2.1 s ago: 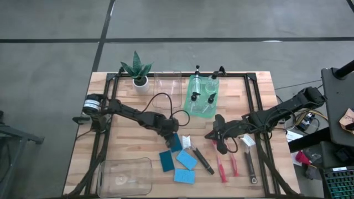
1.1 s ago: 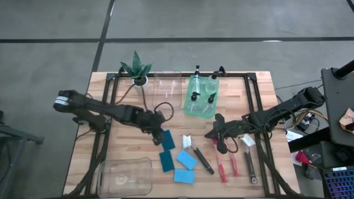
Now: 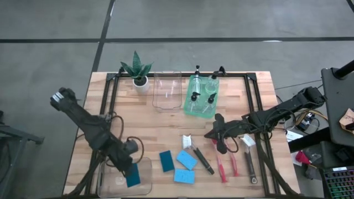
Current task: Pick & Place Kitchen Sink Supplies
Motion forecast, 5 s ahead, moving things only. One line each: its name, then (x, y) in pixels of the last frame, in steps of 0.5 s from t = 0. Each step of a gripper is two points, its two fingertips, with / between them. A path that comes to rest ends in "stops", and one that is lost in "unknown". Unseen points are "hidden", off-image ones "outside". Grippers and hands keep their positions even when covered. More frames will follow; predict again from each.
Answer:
dark teal sponge: (166, 161) (166, 161) (166, 161) (166, 161) (166, 161) (167, 161) (168, 163) (167, 160) (152, 155) (134, 171) (131, 177)
robot's left gripper: (130, 166)/(130, 166) (129, 168)/(130, 170) (135, 157)/(139, 164) (161, 142)/(163, 150) (166, 147)/(168, 155) (165, 151)/(167, 157) (169, 155)/(169, 155) (170, 151)/(170, 151) (151, 146)/(151, 146) (130, 161)/(130, 161) (131, 170)/(131, 171)

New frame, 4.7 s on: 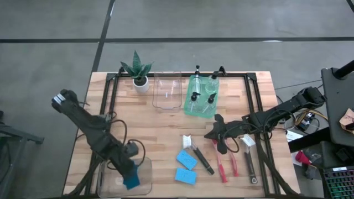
light blue sponge: (185, 176) (185, 176) (185, 176) (185, 176) (185, 176) (185, 176) (185, 176) (185, 175) (184, 175) (177, 170) (152, 168)
robot's left gripper: (129, 167)/(129, 167) (130, 168)/(131, 169) (144, 160)/(146, 165) (163, 149)/(164, 156) (176, 158)/(176, 165) (179, 164)/(179, 170) (180, 166)/(180, 171) (179, 169)/(179, 174) (179, 171)/(179, 171) (170, 165)/(170, 165) (143, 164)/(143, 164)

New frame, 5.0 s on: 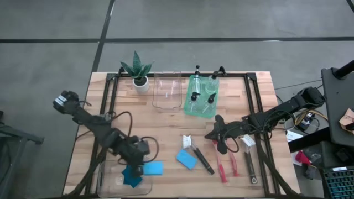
light blue sponge: (152, 168) (133, 172) (131, 174) stops
light blue sponge: (186, 160) (186, 160) (186, 160) (186, 160) (186, 160) (186, 160) (186, 160) (187, 160) (187, 160) (188, 159) (169, 167)
robot's left gripper: (143, 164)/(143, 164) (124, 170)/(124, 170) (124, 168)/(124, 169) (135, 164)/(136, 168) (163, 160)/(163, 166) (182, 159)/(182, 166) (182, 160)/(181, 165) (183, 158)/(181, 163) (182, 160)/(181, 162) (183, 161)/(183, 161) (166, 171)/(166, 171)

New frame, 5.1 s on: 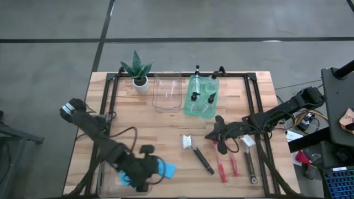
light blue sponge: (165, 169) (136, 172) (134, 173) (131, 173) stops
white brush with black handle: (198, 154) (198, 154) (198, 154) (198, 154) (198, 154) (198, 155) (198, 155) (193, 154) (187, 148) (181, 143) (177, 150)
robot's left gripper: (158, 173)/(158, 173) (131, 179)/(131, 179) (125, 177)/(125, 178) (132, 174)/(135, 180) (149, 157)/(151, 166) (152, 143)/(156, 151) (153, 143)/(157, 151) (153, 141)/(158, 149) (153, 140)/(157, 148) (162, 145)/(166, 154) (175, 144)/(178, 156)
robot's right gripper: (205, 138)/(205, 138) (205, 138)/(205, 138) (205, 139)/(205, 139) (204, 143)/(204, 142) (200, 149)/(200, 144) (199, 155)/(201, 148) (196, 159)/(198, 152) (195, 156)/(196, 153) (186, 152)/(186, 148) (184, 145)/(184, 141) (178, 153)/(176, 149)

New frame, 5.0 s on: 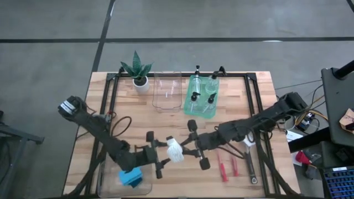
white brush with black handle: (177, 150) (173, 149) (173, 148) (173, 140) (165, 114) (167, 103) (168, 93) (170, 82) (168, 88) (168, 92) (168, 93)
robot's left gripper: (175, 144)/(178, 156) (180, 147)/(182, 159) (181, 147)/(181, 152) (179, 141)/(180, 146) (169, 116)/(171, 120) (161, 89)/(164, 91) (164, 86)/(166, 89) (163, 89)/(166, 91) (162, 96)/(164, 98) (160, 97)/(165, 99) (167, 88)/(172, 92)
robot's right gripper: (178, 153)/(176, 149) (172, 151)/(171, 146) (172, 152)/(171, 147) (180, 153)/(177, 142) (191, 152)/(189, 141) (195, 154)/(192, 145) (195, 153)/(193, 143) (195, 152)/(193, 142) (195, 152)/(193, 142) (195, 152)/(194, 142) (201, 153)/(201, 145)

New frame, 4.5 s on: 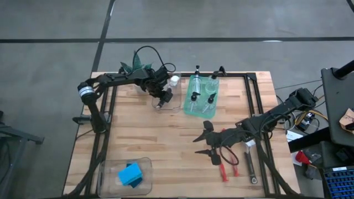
red dish brush: (218, 158) (218, 158) (218, 158) (218, 158) (219, 157) (220, 154) (215, 153) (206, 144) (197, 141) (191, 136) (190, 135)
red dish brush: (230, 152) (230, 152) (230, 152) (230, 152) (230, 152) (231, 151) (236, 147) stops
robot's left gripper: (160, 97)/(165, 99) (167, 88)/(172, 92) (177, 91)/(179, 98) (180, 100)/(181, 108) (183, 103)/(184, 112) (183, 106)/(184, 114) (183, 114)/(183, 122) (182, 133)/(180, 142) (181, 131)/(180, 140) (188, 135)/(187, 145) (192, 136)/(191, 144)
robot's right gripper: (195, 152)/(194, 142) (201, 153)/(201, 145) (209, 152)/(213, 146) (214, 155)/(219, 149) (215, 151)/(220, 145) (215, 149)/(218, 146) (212, 148)/(212, 147) (201, 143)/(201, 142) (193, 140)/(194, 138) (188, 136)/(188, 134) (187, 134)/(187, 132)

